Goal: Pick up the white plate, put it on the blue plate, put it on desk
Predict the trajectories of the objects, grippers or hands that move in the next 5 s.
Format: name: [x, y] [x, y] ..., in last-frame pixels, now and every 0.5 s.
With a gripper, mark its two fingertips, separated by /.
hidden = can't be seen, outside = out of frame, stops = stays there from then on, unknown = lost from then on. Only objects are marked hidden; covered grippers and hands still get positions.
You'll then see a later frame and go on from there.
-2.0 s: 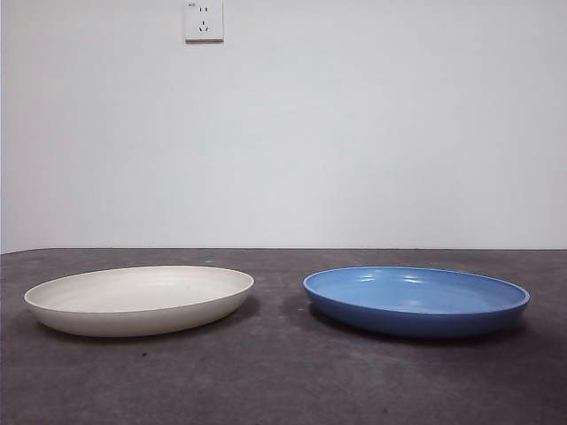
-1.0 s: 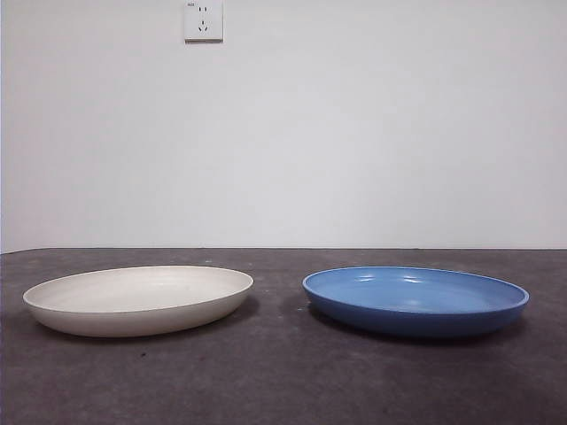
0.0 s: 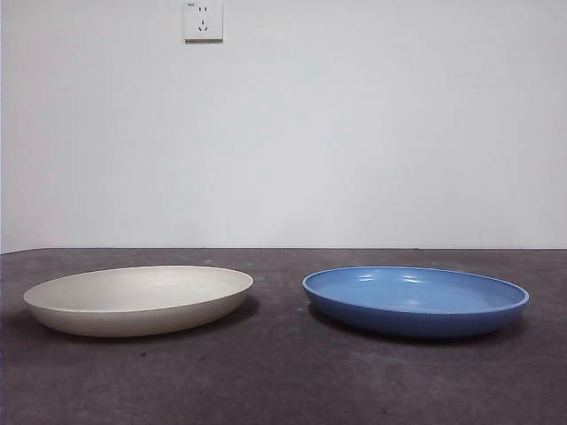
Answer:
white plate: [138, 300] [138, 300] [138, 300] [138, 300] [138, 300] [138, 300] [138, 300] [140, 300] [148, 277] [205, 184] [311, 175]
left gripper: outside outside [0, 83]/[30, 66] [4, 170]/[62, 158] [24, 242]/[92, 232] [24, 278]/[89, 270] [28, 298]/[86, 293] [42, 284]/[62, 294] [51, 253]/[72, 263] [106, 165]/[125, 173] [206, 166]/[223, 171]

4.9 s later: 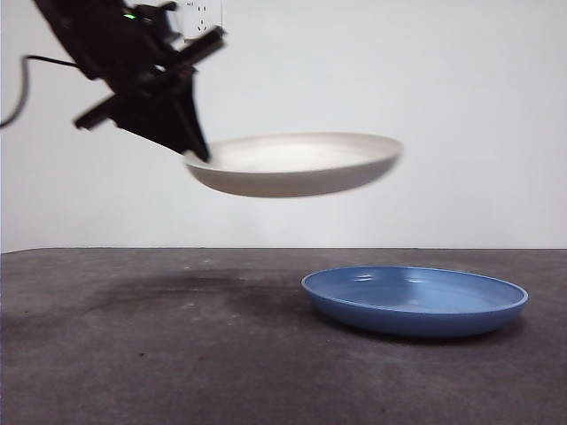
white plate: [293, 165] [379, 216] [408, 276] [412, 278] [415, 285] stops
left gripper: [190, 156]/[207, 161] [270, 205]/[285, 209] [298, 256]/[311, 260] [301, 257]/[314, 261] [303, 260]/[338, 252] [295, 218]/[338, 204] [238, 111]/[279, 90] [144, 41]/[185, 6] [107, 28]/[149, 0] stops
right gripper: outside outside outside outside outside outside outside outside outside [545, 115]/[565, 135] [512, 180]/[563, 197]

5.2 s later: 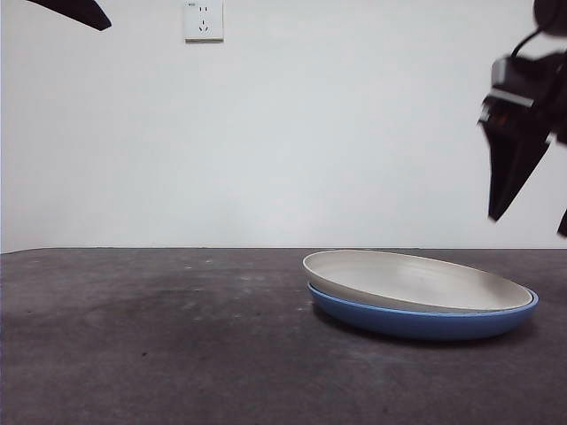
white plate: [416, 288] [416, 288] [416, 288] [416, 288] [406, 259] [380, 200] [298, 179] [255, 243] [257, 281] [256, 288] [256, 289]
blue plate: [423, 305] [423, 305] [423, 305] [422, 306] [411, 275] [384, 216] [302, 195] [260, 261] [260, 300] stops
right gripper: [493, 220]/[561, 235] [482, 274]/[547, 287] [494, 293]/[532, 294] [501, 295]/[525, 290] [491, 259]/[514, 255] [465, 195]/[487, 192] [389, 183]/[408, 181] [349, 245]/[366, 243] [349, 281]/[366, 281] [339, 269]/[375, 283] [359, 171]/[397, 188]

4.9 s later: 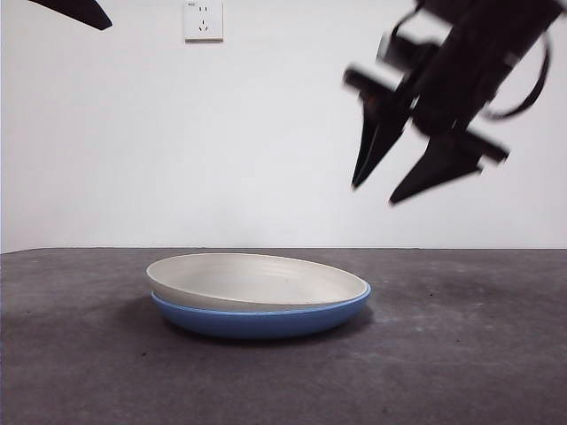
left gripper: [109, 27]/[151, 0] [110, 27]/[151, 0] [110, 27]/[152, 0] [111, 23]/[153, 0] [120, 3]/[162, 0] [122, 1]/[163, 0] [122, 0]/[164, 0] outside outside outside outside
right gripper: [353, 188]/[392, 203] [401, 54]/[439, 84] [471, 0]/[513, 24] [479, 0]/[521, 15] [470, 0]/[512, 1] stops

